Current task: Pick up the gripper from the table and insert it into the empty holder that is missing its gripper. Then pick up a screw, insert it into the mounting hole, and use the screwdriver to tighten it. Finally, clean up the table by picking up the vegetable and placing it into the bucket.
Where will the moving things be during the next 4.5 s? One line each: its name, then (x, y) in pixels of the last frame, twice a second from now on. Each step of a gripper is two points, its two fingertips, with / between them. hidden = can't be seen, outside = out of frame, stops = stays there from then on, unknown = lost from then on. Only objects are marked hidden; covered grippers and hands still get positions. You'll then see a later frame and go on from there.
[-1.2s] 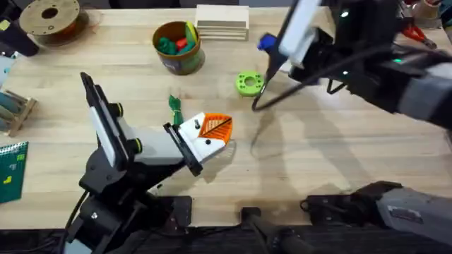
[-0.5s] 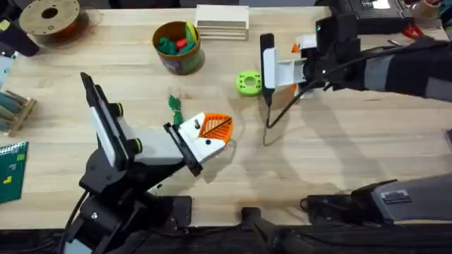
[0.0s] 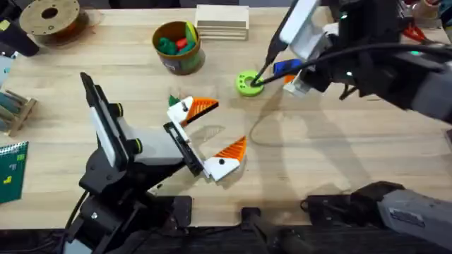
green toy vegetable: (176, 112) (176, 112) (176, 112) (176, 112) (177, 114) (178, 115) (175, 76) (172, 40) stops
left gripper: (218, 103)/(246, 136) (195, 99)/(228, 121) (160, 102)/(200, 110) (154, 113)/(195, 107) (163, 117)/(190, 111) (173, 120)/(184, 117) (172, 78)/(179, 76) (163, 43)/(182, 38) (154, 43)/(193, 33) (151, 40)/(191, 30)

